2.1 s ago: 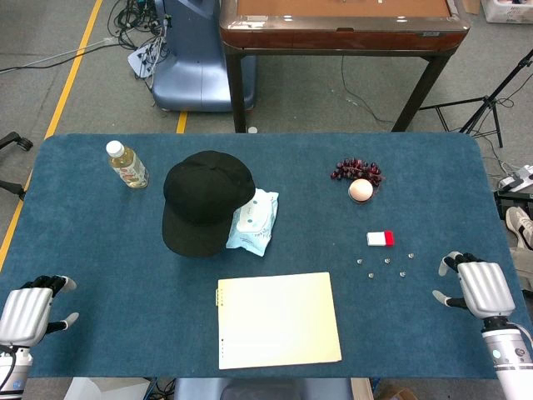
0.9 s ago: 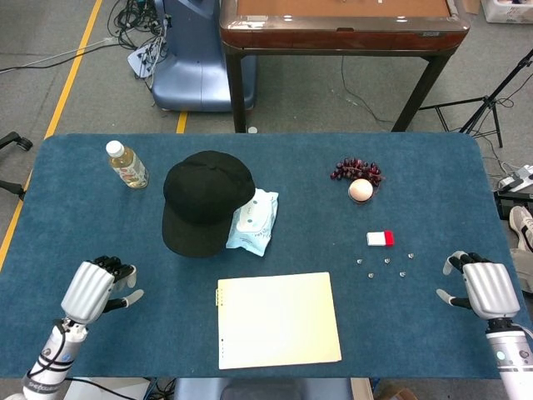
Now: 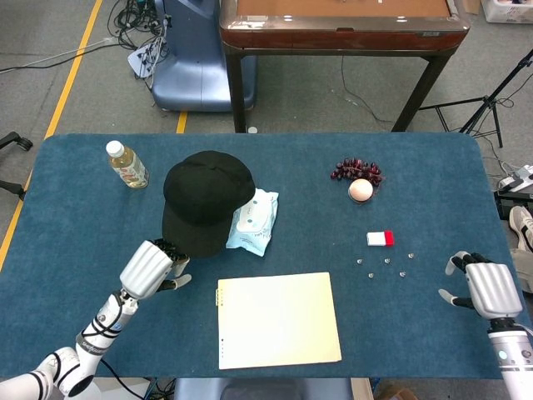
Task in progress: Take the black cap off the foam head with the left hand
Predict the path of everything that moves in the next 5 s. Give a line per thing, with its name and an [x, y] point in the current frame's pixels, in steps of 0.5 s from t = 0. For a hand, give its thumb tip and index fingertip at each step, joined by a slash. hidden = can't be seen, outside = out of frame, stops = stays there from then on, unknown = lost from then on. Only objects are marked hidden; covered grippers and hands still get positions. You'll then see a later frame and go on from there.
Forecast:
black baseball cap: [206, 202] [206, 202] [206, 201] [206, 196] [207, 198] [207, 199] [208, 198] [209, 198] [209, 188] [208, 177] [208, 166]
left robot hand: [190, 277]/[177, 274] [199, 269]/[188, 266] [200, 259]/[188, 256] [199, 251]/[188, 245] [197, 252]/[198, 235] [197, 252]/[195, 239] [197, 250]/[199, 239] [196, 248]/[198, 241] [198, 234]/[200, 225] [201, 215]/[202, 206] [203, 197]/[204, 188]
right robot hand: [440, 291]/[448, 273] [442, 291]/[451, 273] [442, 292]/[451, 274] [442, 292]/[450, 274] [441, 292]/[450, 274] [441, 292]/[450, 275] [441, 292]/[450, 275] [441, 292]/[450, 275] [441, 290]/[450, 273] [436, 287]/[445, 269] [431, 284]/[440, 266]

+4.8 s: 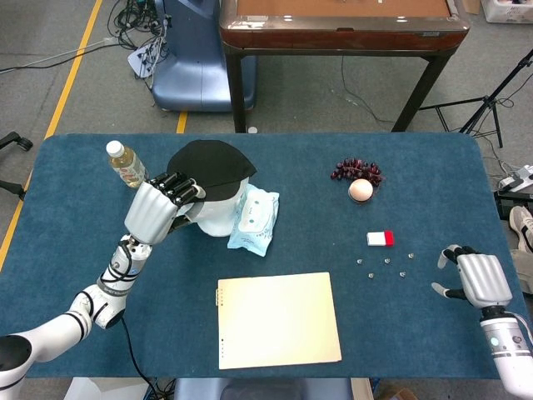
black baseball cap: [208, 170] [208, 161] [206, 154] [199, 146] [170, 144] [146, 144] [135, 150] [133, 166] [132, 191] [133, 218] [135, 238]
left robot hand: [202, 203]/[204, 195] [204, 187]/[205, 178] [203, 178]/[203, 170] [200, 164]/[200, 156] [172, 155]/[172, 146] [145, 153]/[144, 144] [126, 167]/[124, 159] [120, 194]/[120, 187] [122, 227]/[124, 220] [130, 259]/[133, 251] [135, 285]/[149, 267]
right robot hand: [432, 284]/[441, 267] [430, 283]/[438, 266] [429, 283]/[436, 267] [429, 283]/[436, 267] [428, 284]/[435, 267] [427, 285]/[434, 268] [425, 286]/[433, 269] [423, 287]/[430, 270] [420, 288]/[427, 271] stops

